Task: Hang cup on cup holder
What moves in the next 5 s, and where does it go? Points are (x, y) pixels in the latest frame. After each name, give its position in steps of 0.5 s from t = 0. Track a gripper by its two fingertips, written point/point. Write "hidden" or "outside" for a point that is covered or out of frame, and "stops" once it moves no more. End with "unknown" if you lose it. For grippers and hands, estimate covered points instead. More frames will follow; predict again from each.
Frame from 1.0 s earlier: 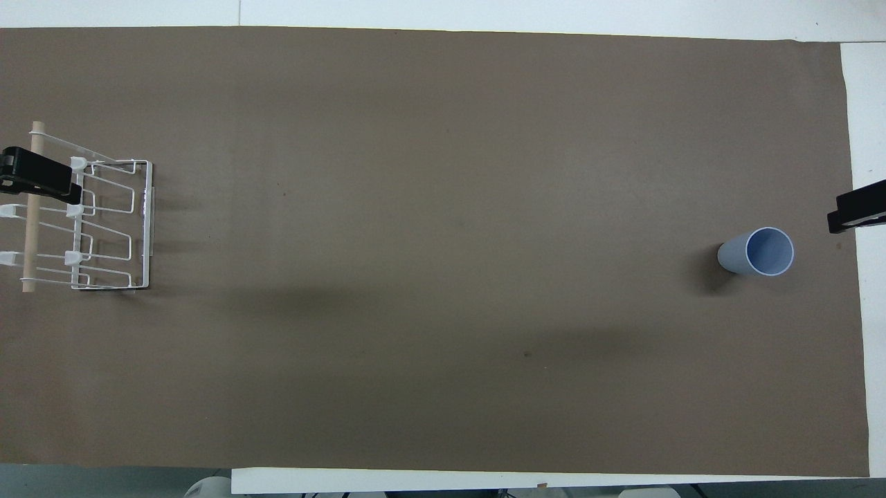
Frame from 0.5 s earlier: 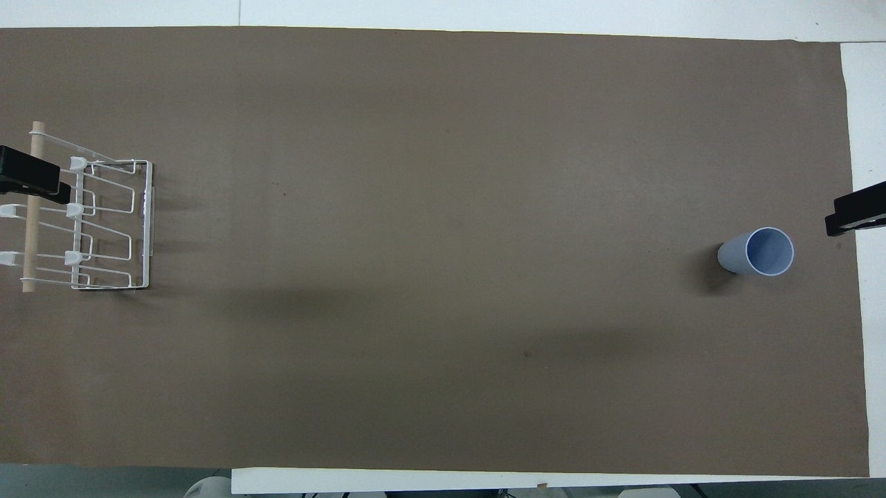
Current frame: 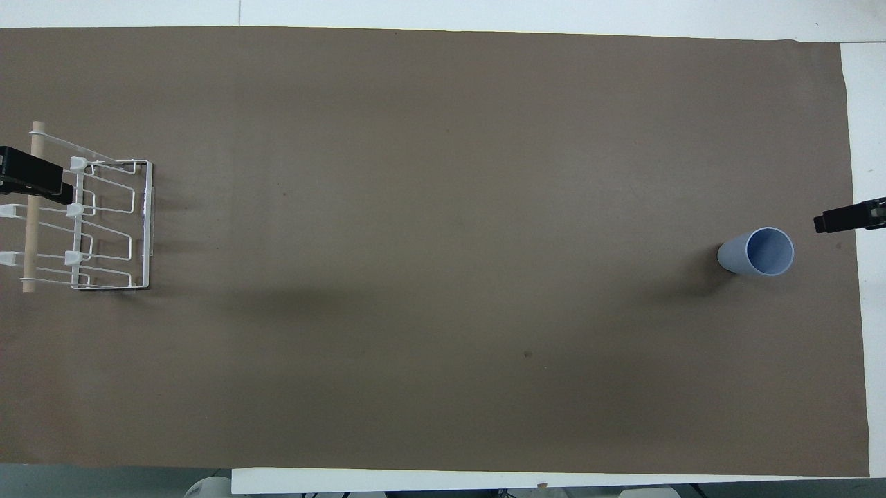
light blue cup: (756, 252) (756, 252) (755, 252) (748, 251) (696, 244) (585, 232) (494, 227) (432, 230) (412, 228) (416, 228) (333, 233)
robot's left gripper: (64, 194)/outside (68, 196)/outside (70, 200)/outside (79, 209)/(1, 228) (126, 205)/(61, 250) (202, 171)/(178, 249) (349, 170)/(345, 248) (383, 199)/(384, 271) (388, 202)/(394, 265) (393, 205)/(400, 258) (321, 211)/(324, 260)
robot's right gripper: (881, 216)/(819, 224) (826, 237)/(777, 247) (801, 241)/(763, 250) (769, 250)/(767, 251) (706, 235)/(704, 235) (603, 231)/(603, 231) (476, 228)/(475, 227) (427, 235)/(426, 235) (433, 234)/(431, 233) (437, 232)/(433, 231) (582, 164)/(550, 152)

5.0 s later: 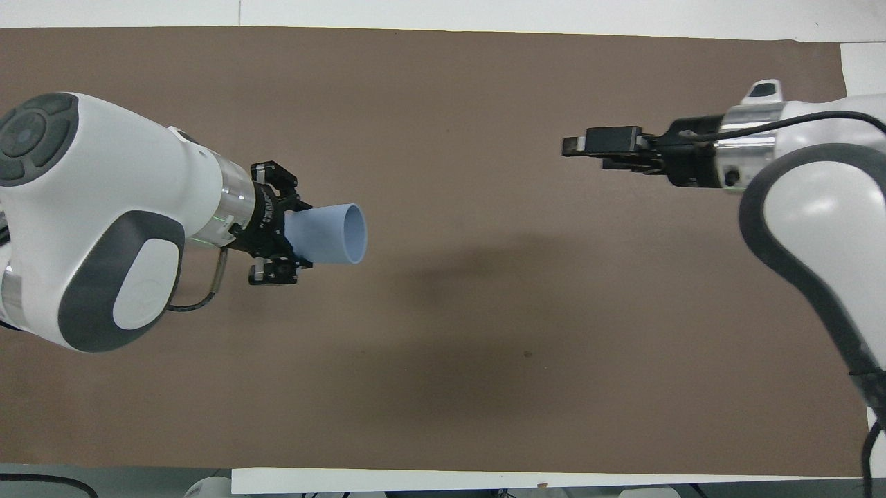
light blue cup: (327, 234) hidden hidden (7, 106) (23, 109) (45, 135) (69, 159) (94, 158) hidden hidden (101, 173)
robot's left gripper: (310, 211)/(312, 260) (133, 176)/(119, 226) outside outside (14, 78)/outside (46, 113)/(33, 160) (65, 139)/(53, 184) (81, 126)/(65, 181) (82, 142)/(66, 196) (97, 168)/(56, 216) (96, 196)/(33, 235)
robot's right gripper: (599, 161)/(565, 149) (796, 180)/(733, 186) outside/(843, 226) outside/(838, 229) outside/(841, 233) stops

